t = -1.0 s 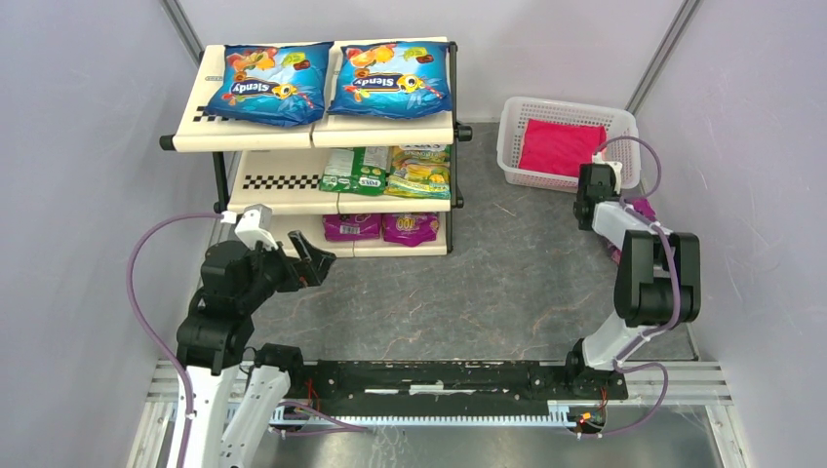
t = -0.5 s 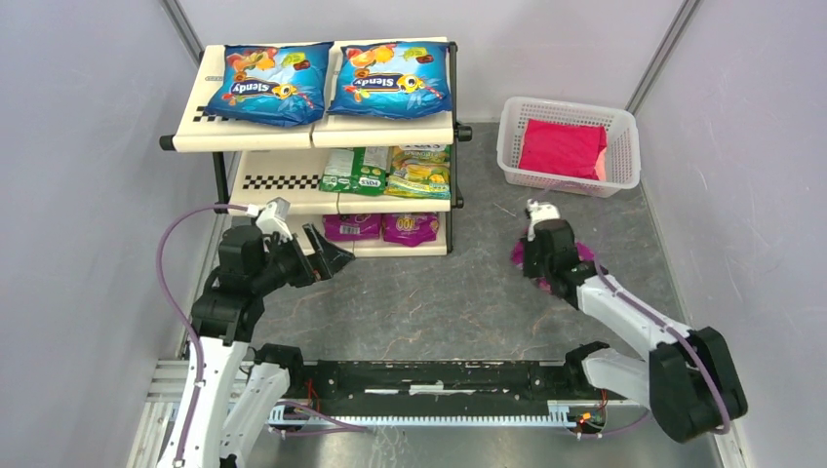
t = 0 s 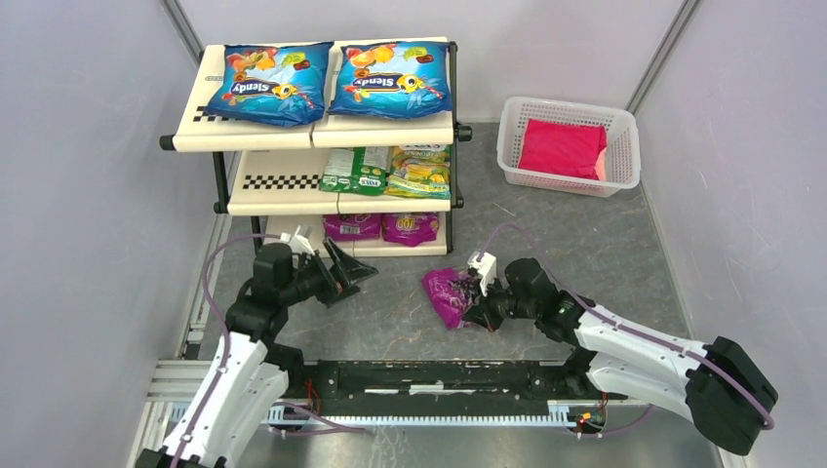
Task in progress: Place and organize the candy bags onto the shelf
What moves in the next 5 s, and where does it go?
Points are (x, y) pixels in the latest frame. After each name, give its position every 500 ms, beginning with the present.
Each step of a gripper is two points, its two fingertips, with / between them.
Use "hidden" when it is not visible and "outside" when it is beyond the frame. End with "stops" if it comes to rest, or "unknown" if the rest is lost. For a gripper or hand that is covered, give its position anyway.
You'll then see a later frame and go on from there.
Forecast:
purple candy bag: (452, 297) (450, 304) (453, 310) (452, 311) (427, 304) (382, 284) (364, 262) (339, 249) (315, 237) (289, 234) (282, 229)
robot's left gripper: (360, 287)/(376, 271) (412, 315)/(433, 300) (436, 318)/(455, 301) (456, 315)/(467, 303) (420, 310)/(428, 301) (370, 286)/(375, 274) (358, 262)/(360, 251) (342, 244)/(342, 233) (314, 229)/(312, 219) (293, 229)/(289, 218) (283, 223)/(279, 213)
robot's right gripper: (461, 315)/(461, 315) (452, 323)/(452, 323) (454, 331)/(454, 331) (455, 331)/(455, 331) (452, 315)/(457, 298) (456, 296)/(467, 277) (460, 296)/(471, 277) stops

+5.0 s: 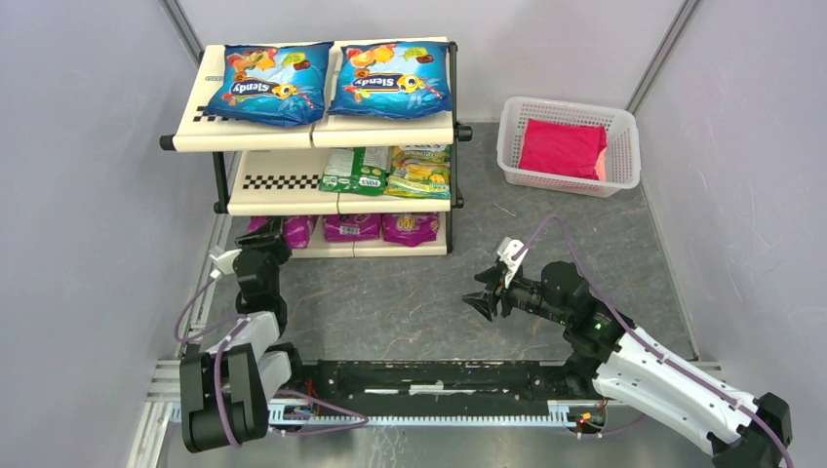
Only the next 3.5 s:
robot's left gripper: (282, 223)/(278, 213) (290, 230)/(285, 217) (297, 256)/(290, 225) (298, 258)/(294, 237) (293, 230)/(292, 221) (302, 242)/(299, 212) (294, 265)/(291, 230) (244, 145)/(271, 135)
robot's right gripper: (462, 297)/(473, 278) (462, 298)/(473, 278) (461, 298)/(472, 279) (461, 300)/(472, 280) (461, 300)/(472, 281) (461, 300)/(472, 281) (470, 260)/(498, 233) (549, 185)/(598, 157)

